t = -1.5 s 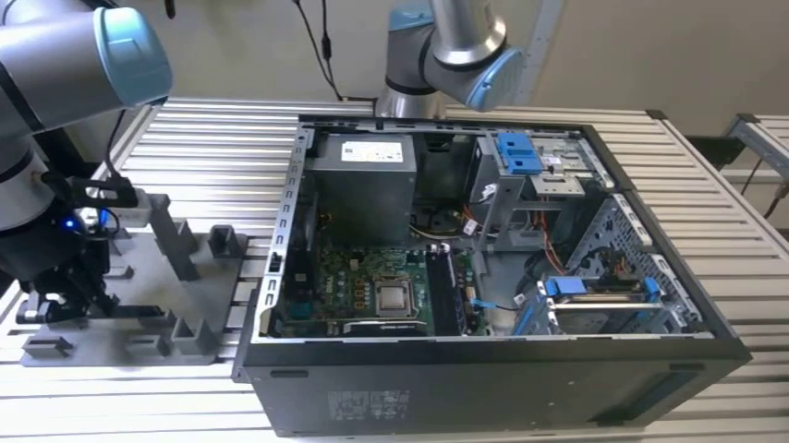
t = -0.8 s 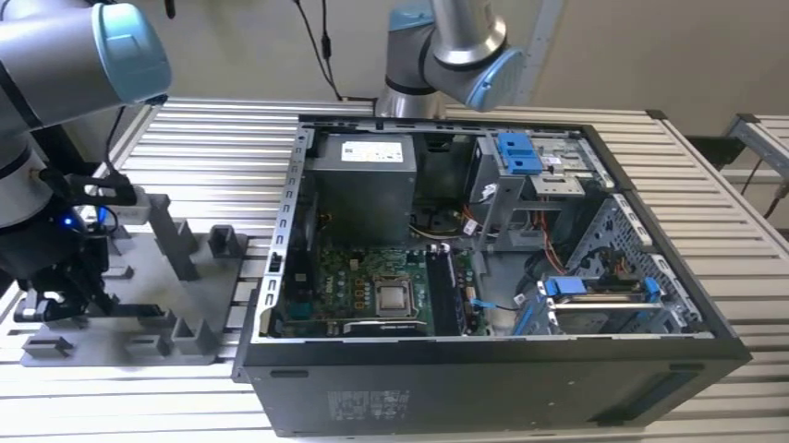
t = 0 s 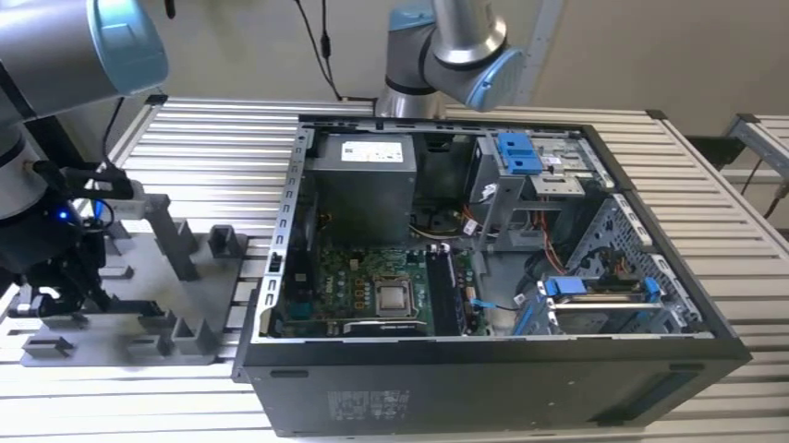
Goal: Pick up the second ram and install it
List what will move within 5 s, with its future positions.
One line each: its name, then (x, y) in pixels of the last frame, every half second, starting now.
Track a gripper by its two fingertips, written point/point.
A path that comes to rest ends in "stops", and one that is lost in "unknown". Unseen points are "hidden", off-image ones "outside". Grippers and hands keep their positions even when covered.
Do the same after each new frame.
RAM stick: (95, 306) (93, 304) (92, 302) (90, 301) (88, 299) (86, 296) (85, 292) (83, 290) (82, 289) (79, 286) (78, 284)
gripper: (103, 311)/(101, 314) (102, 310)/(100, 313) (101, 309)/(100, 313) (99, 307)/(97, 310) (96, 303)/(94, 307) (93, 301)/(91, 304) (90, 297)/(88, 301) (88, 295)/(86, 298) (86, 293)/(85, 296) (84, 291)/(83, 294) (82, 288)/(80, 292)

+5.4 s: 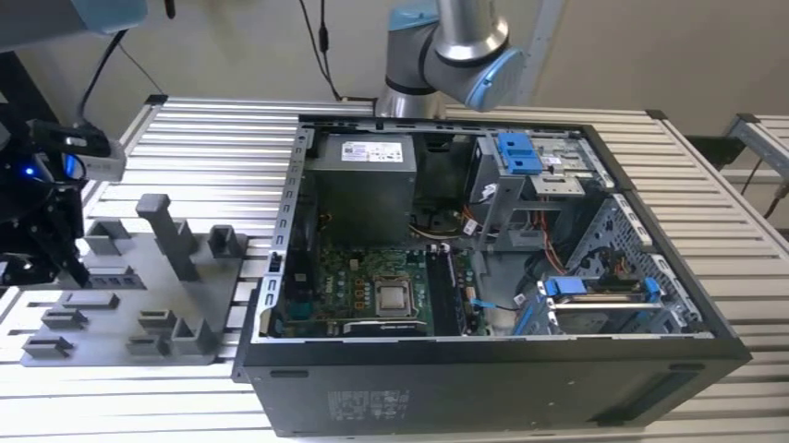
RAM stick: (76, 282) (73, 277) (70, 272) (67, 268) (63, 264) (60, 258) (56, 252) (52, 246) (47, 239) (42, 233) (38, 229)
gripper: (80, 287)/(79, 290) (77, 283)/(75, 286) (73, 278)/(71, 281) (68, 273)/(67, 277) (64, 269)/(62, 272) (60, 264)/(58, 267) (56, 259)/(54, 262) (54, 252)/(52, 255) (48, 244)/(46, 248) (43, 239)/(41, 242) (39, 233)/(36, 237)

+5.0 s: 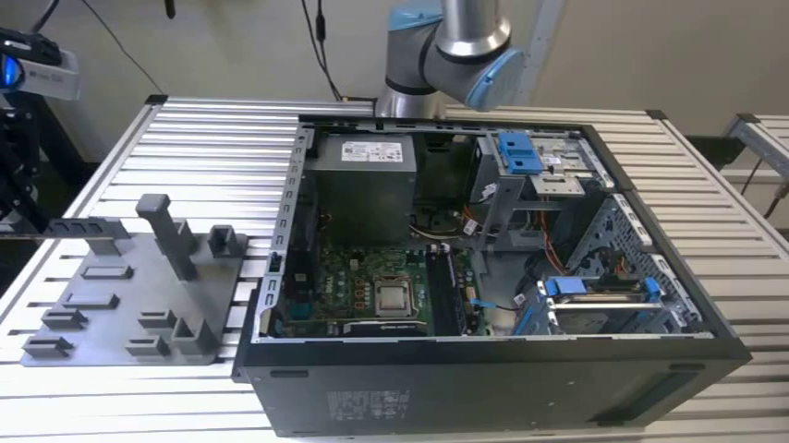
RAM stick: (38, 229) (33, 222) (27, 215) (18, 203) (10, 193) (5, 187) (5, 187) (8, 187) (16, 187) (29, 187) (44, 187)
gripper: (39, 233)/(36, 237) (33, 227)/(30, 230) (26, 220)/(24, 223) (17, 210)/(15, 214) (6, 198)/(4, 201) (1, 192)/outside (1, 192)/outside (3, 192)/outside (13, 192)/(10, 195) (27, 192)/(25, 195) (43, 192)/(40, 195)

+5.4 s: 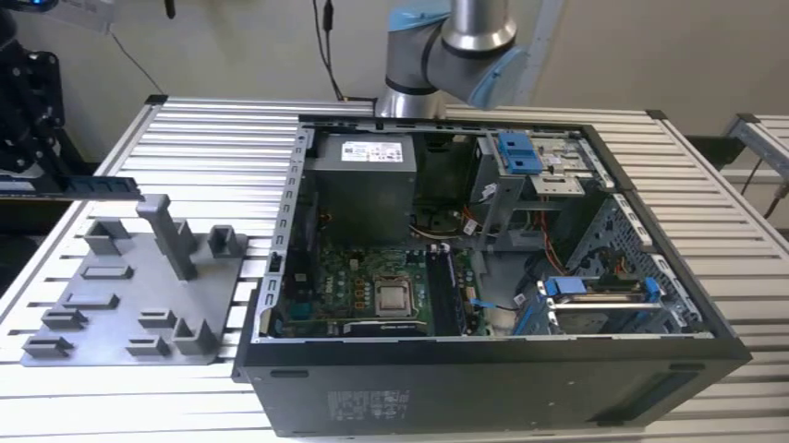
RAM stick: (55, 187) (73, 187) (90, 187) (107, 187) (125, 187) (141, 187) (158, 187) (175, 187) (192, 187) (207, 187) (221, 187)
gripper: (56, 191)/(53, 195) (71, 191)/(69, 195) (88, 191)/(86, 194) (106, 191)/(104, 194) (124, 190)/(122, 194) (142, 190)/(140, 194) (160, 190)/(158, 193) (176, 190)/(175, 193) (191, 189)/(190, 193) (204, 189)/(203, 192) (219, 189)/(218, 192)

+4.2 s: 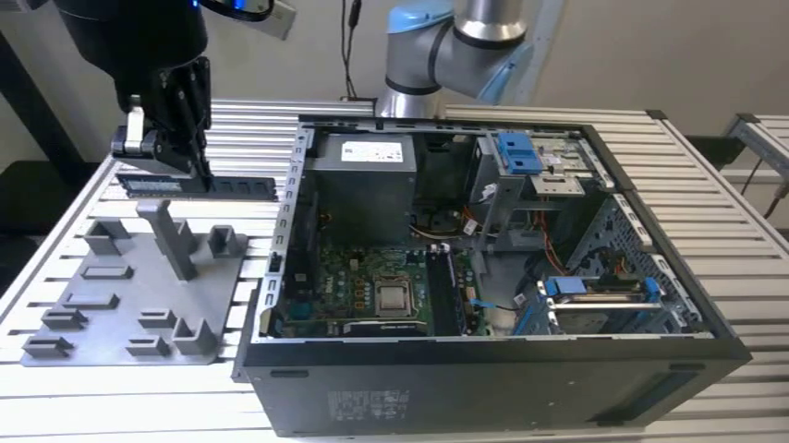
RAM stick: (199, 187) (213, 187) (227, 187) (240, 187) (250, 187) (260, 187) (271, 187) (284, 187) (300, 187) (312, 188) (325, 188)
gripper: (196, 189)/(195, 193) (210, 189)/(209, 192) (225, 189)/(224, 192) (241, 189)/(240, 192) (250, 188)/(250, 192) (259, 188)/(258, 192) (271, 188)/(270, 191) (284, 188)/(283, 191) (297, 188)/(297, 191) (310, 188)/(310, 191) (322, 187)/(322, 191)

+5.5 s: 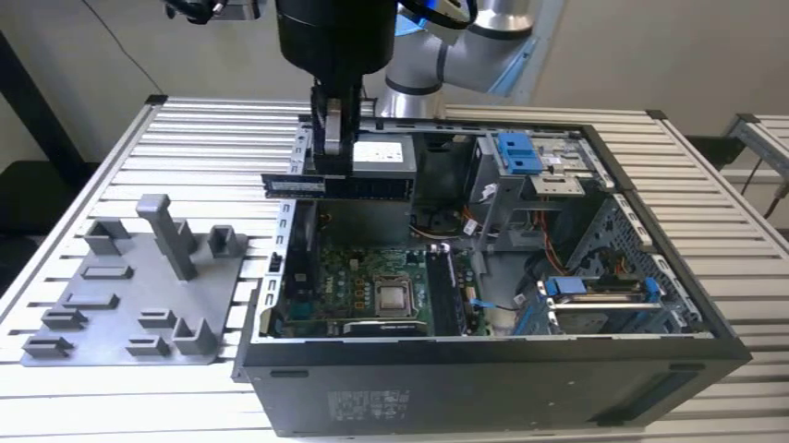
RAM stick: (338, 188) (351, 188) (365, 188) (380, 188) (395, 188) (407, 188) (418, 188) (429, 188) (439, 188) (450, 188) (460, 188)
gripper: (335, 187)/(335, 191) (349, 187)/(349, 190) (364, 187)/(364, 190) (378, 187)/(378, 190) (392, 187)/(392, 190) (404, 186)/(405, 190) (416, 186)/(417, 189) (426, 186)/(427, 189) (438, 186)/(438, 189) (449, 186)/(450, 189) (460, 186)/(461, 189)

